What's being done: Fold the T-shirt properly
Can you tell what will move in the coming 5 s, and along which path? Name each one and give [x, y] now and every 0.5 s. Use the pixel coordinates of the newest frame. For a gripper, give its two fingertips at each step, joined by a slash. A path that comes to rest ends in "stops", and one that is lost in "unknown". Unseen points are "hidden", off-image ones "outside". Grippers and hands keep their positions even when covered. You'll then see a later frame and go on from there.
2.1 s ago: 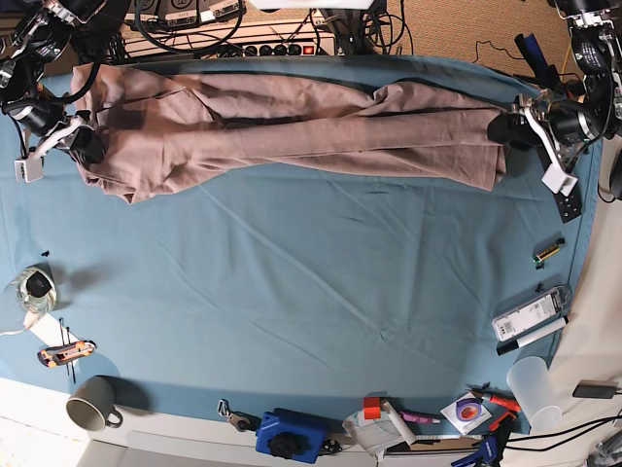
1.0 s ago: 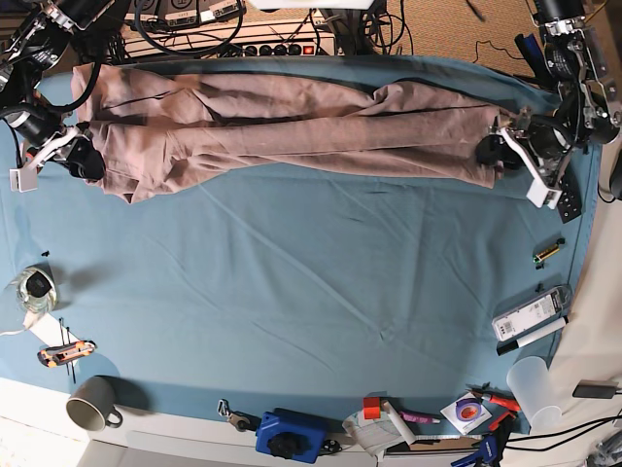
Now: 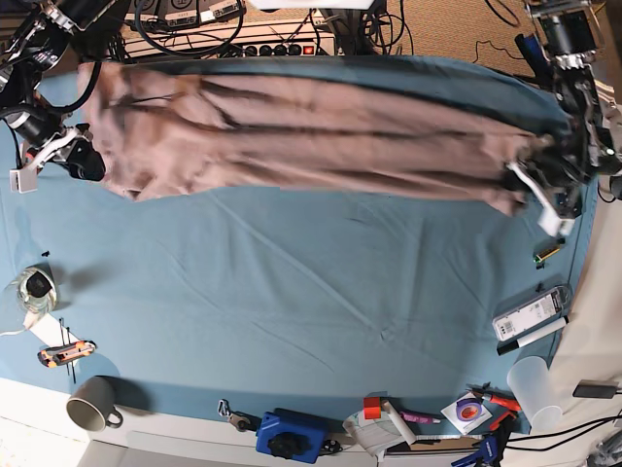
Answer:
dusty pink T-shirt: [291, 136] [310, 140] [304, 142] [267, 137] [260, 137] stops
robot's left gripper: [515, 188]/[511, 188] [536, 193]/[532, 193] [494, 218]/[491, 216] [365, 183]/[362, 179] [307, 177]/[304, 173] [302, 186]/[284, 167] [346, 195]/[323, 179] [432, 201]/[411, 188] [430, 182]/[409, 169] stops
robot's right gripper: [107, 168]/[97, 168] [104, 181]/[94, 181] [104, 180]/[94, 180] [104, 177]/[94, 177] [104, 177]/[94, 177] [104, 177]/[94, 177] [104, 177]/[94, 177] [104, 178]/[94, 178] [110, 160]/[90, 160] [140, 149]/[128, 144] [170, 150]/[158, 148]

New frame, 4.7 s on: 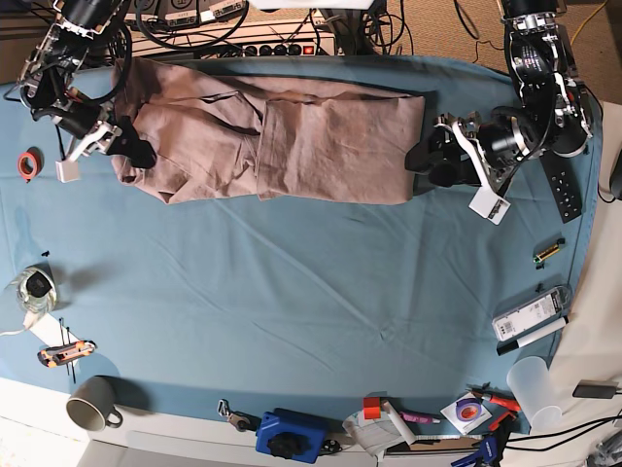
dusty pink T-shirt: [262, 139] [262, 139] [261, 141] [243, 162] [234, 176] [263, 174] [302, 158] stops
robot's left gripper: [430, 184]/[409, 171] [430, 184]/[409, 171] [430, 185]/[409, 172] [430, 185]/[409, 172] [458, 191]/[434, 179] [507, 185]/[484, 176] [514, 172]/[490, 160] stops
robot's right gripper: [161, 151]/[149, 149] [170, 145]/[157, 143] [164, 136]/[162, 136] [138, 198]/[136, 198] [144, 208]/[142, 208] [187, 224]/[185, 225] [327, 175]/[326, 177] [339, 170]/[337, 172] [304, 195]/[302, 197] [355, 149]/[351, 157] [311, 207]/[307, 215]

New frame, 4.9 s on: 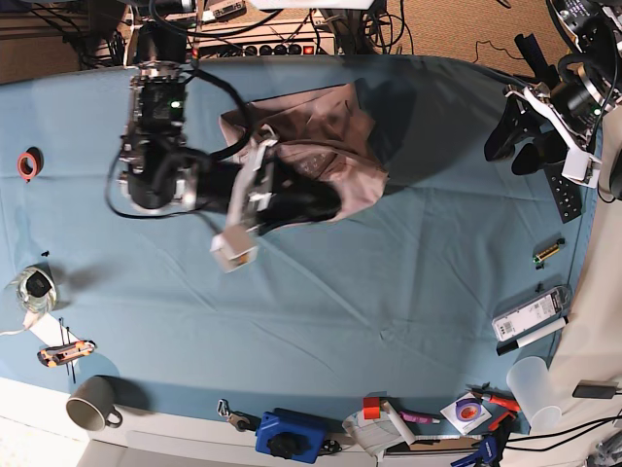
robot's left gripper: [515, 173]/[490, 161] [515, 172]/[490, 160] [516, 176]/[491, 164] [516, 176]/[491, 164] [509, 175]/[485, 164] [508, 174]/[483, 164] [531, 172]/[529, 172] [553, 130]/[553, 130] [547, 46]/[547, 46] outside outside
robot's right gripper: [337, 189]/[333, 197] [236, 219]/[236, 219] [254, 178]/[254, 178] [291, 128]/[291, 129] [301, 156]/[301, 157] [294, 139]/[294, 140] [275, 188]/[274, 188] [221, 152]/[220, 152] [180, 50]/[179, 50] outside outside

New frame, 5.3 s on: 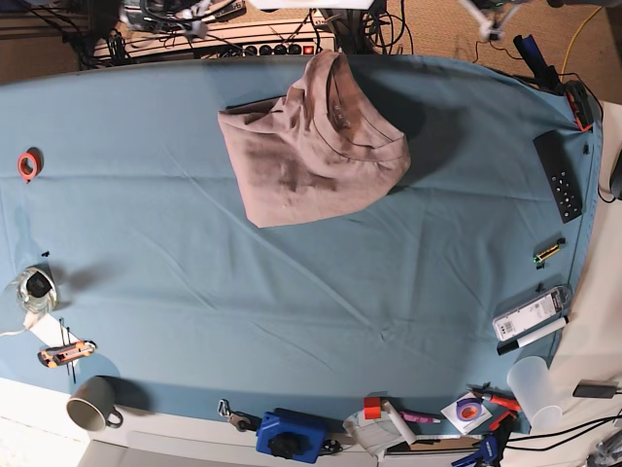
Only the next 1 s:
robot's left gripper: [474, 8]/[473, 8] [455, 17]/[455, 17] [454, 12]/[454, 12]
robot's right gripper: outside [236, 4]/[236, 4] [231, 12]/[230, 12]

